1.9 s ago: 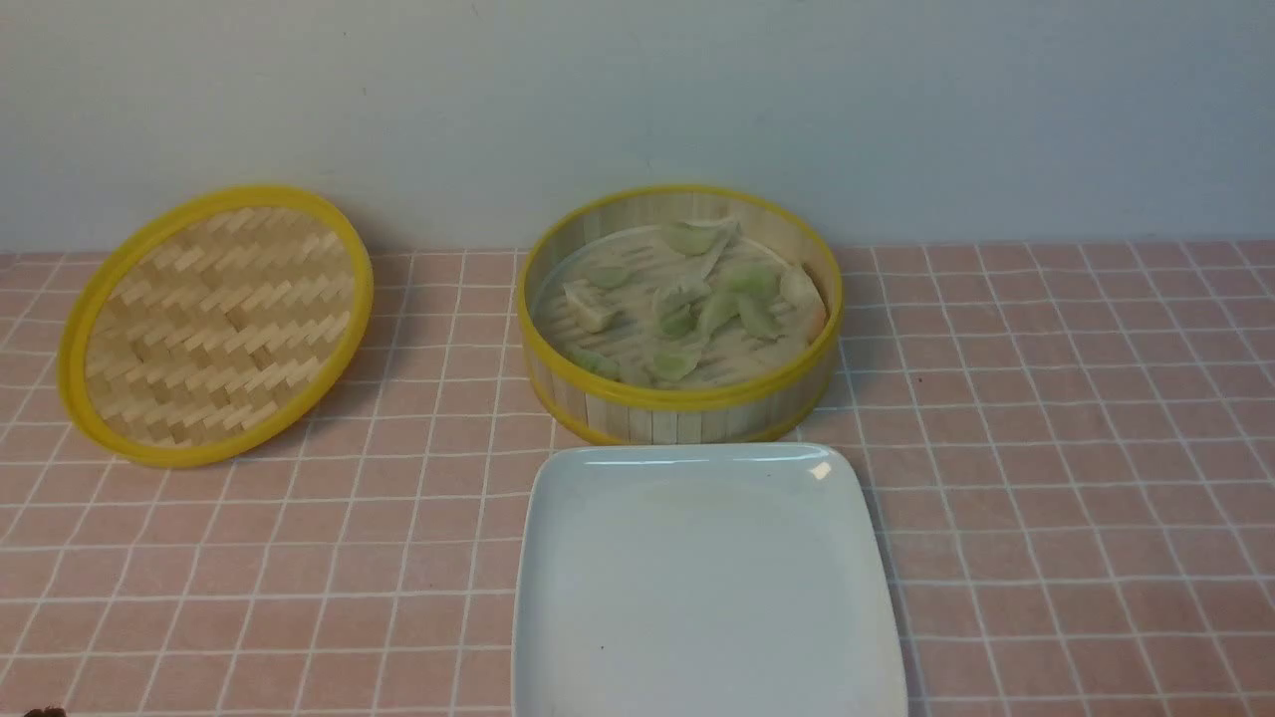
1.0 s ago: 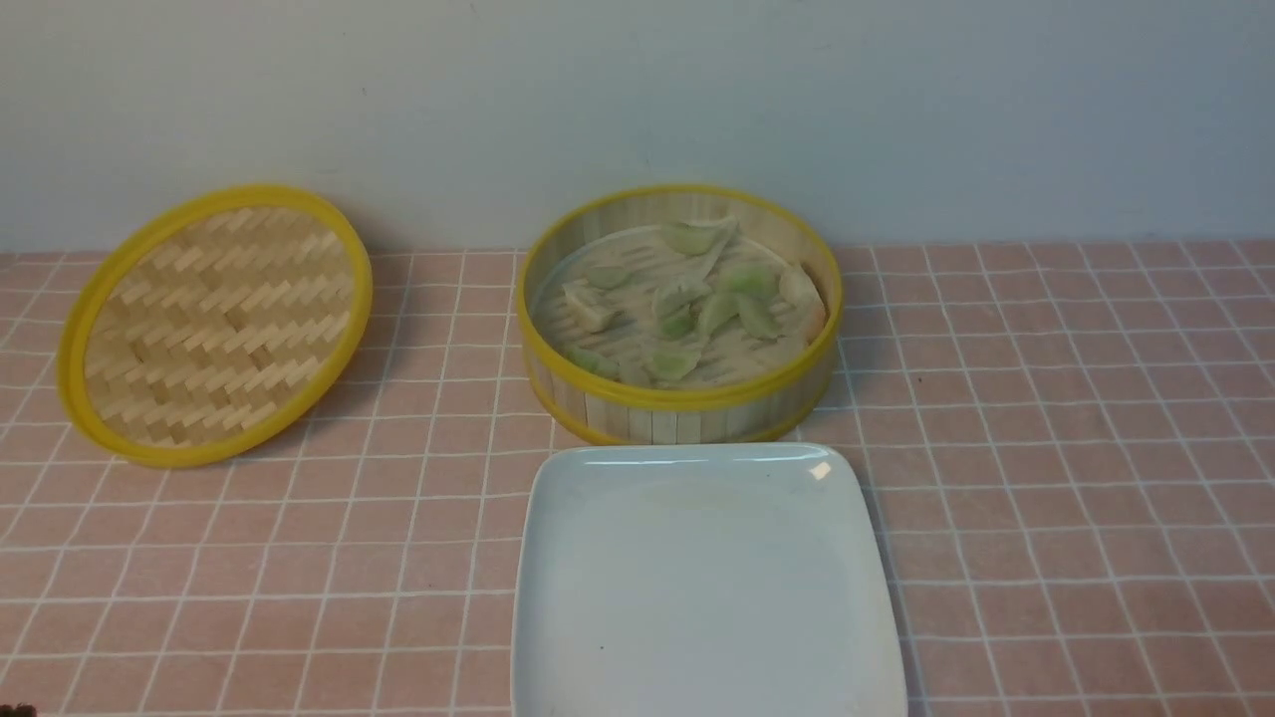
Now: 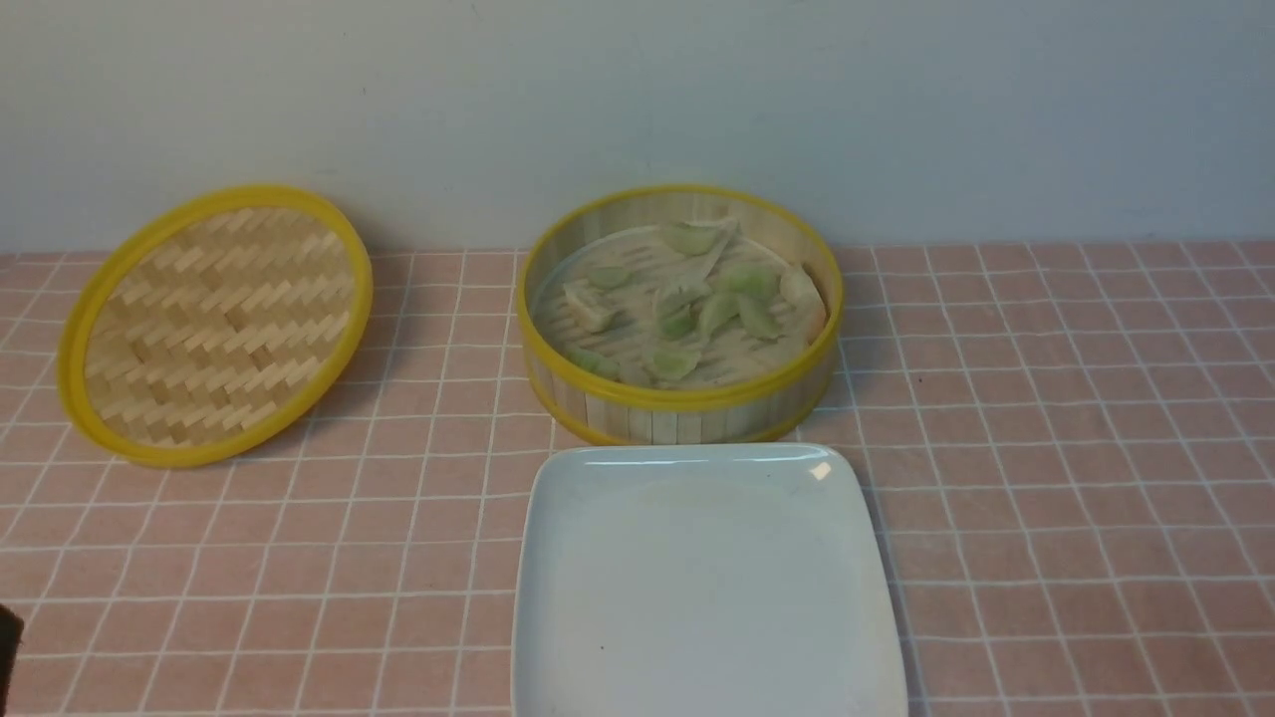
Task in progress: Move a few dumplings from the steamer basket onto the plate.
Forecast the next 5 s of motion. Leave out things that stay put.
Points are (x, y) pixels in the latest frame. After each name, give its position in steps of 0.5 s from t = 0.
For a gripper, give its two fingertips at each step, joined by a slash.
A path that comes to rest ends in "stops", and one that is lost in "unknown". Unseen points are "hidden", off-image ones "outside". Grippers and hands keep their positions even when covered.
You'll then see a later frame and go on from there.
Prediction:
white dumpling: (588, 309) (588, 309) (588, 309) (588, 309) (587, 310) (586, 315) hidden hidden hidden (709, 617) (723, 615)
robot's left gripper: (17, 631)/(17, 631) outside (91, 353)/(91, 353) (493, 276)/(493, 276) (559, 265)/(602, 280) (567, 300)/(617, 321) (559, 266)/(581, 275) (584, 215)/(608, 222) (617, 398)/(644, 409) (609, 580)/(658, 614) (528, 434)/(531, 436)
robot's right gripper: outside outside outside (1224, 379)/(1224, 379) (1207, 408)/(1207, 408) (1196, 396)/(1196, 396) (1194, 396)/(1194, 396) (1193, 396)/(1193, 396) (1193, 396)/(1193, 396) (1173, 324)/(1173, 324) (879, 197)/(882, 197)

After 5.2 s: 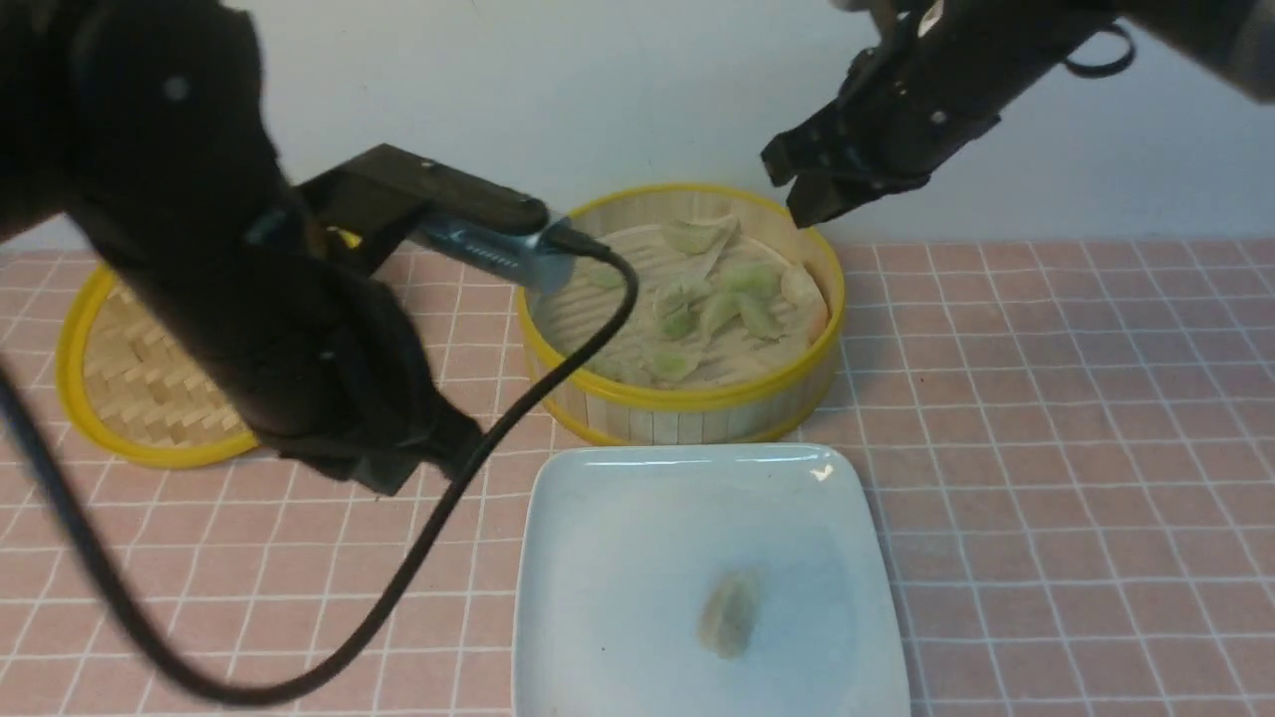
green dumpling: (757, 317) hidden hidden (719, 558) (695, 585) stops
green dumpling: (719, 311) hidden hidden hidden hidden (719, 311) (723, 311) (732, 288) (726, 306) (702, 445) (683, 555)
robot's left gripper: (404, 470)/(404, 470) (300, 529)/(300, 529) (290, 505)/(290, 505) (284, 496)/(284, 496) (285, 509)/(285, 509) (273, 531)/(273, 531) (259, 555)/(259, 555) (264, 558)/(264, 558) (264, 558)/(264, 558) (263, 557)/(263, 557) (284, 520)/(284, 520)
robot's right gripper: (798, 213)/(813, 209) (732, 332)/(771, 313) (727, 163)/(744, 158) (696, 540)/(714, 530) (655, 385)/(721, 353) (685, 296)/(743, 281) (696, 315)/(743, 306) (723, 324)/(770, 316) (693, 281)/(747, 272) (672, 529)/(726, 509) (718, 468)/(785, 434)

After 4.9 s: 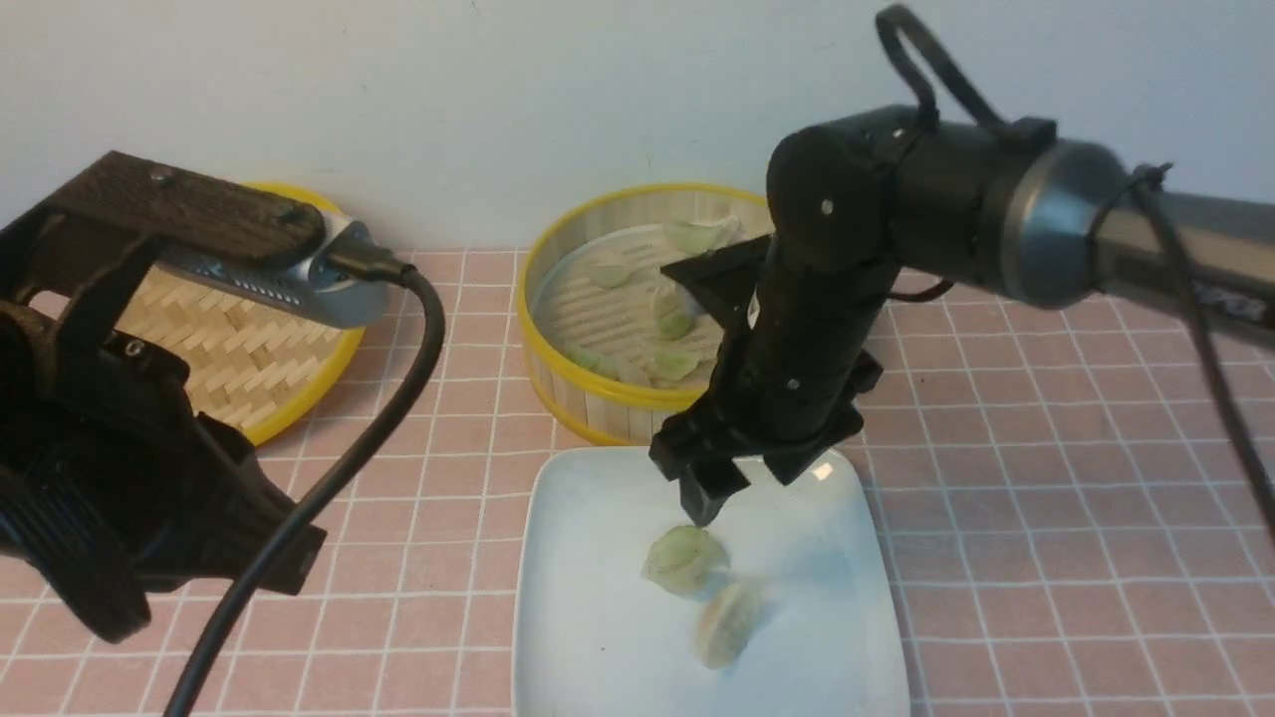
robot's left gripper: (277, 533)/(277, 533) (309, 470)/(309, 470) (346, 385)/(346, 385) (268, 309)/(268, 309) outside outside (68, 714)/(68, 714) outside stops
robot's right gripper: (700, 510)/(773, 476) (980, 251)/(988, 248) outside outside outside outside outside outside outside outside outside

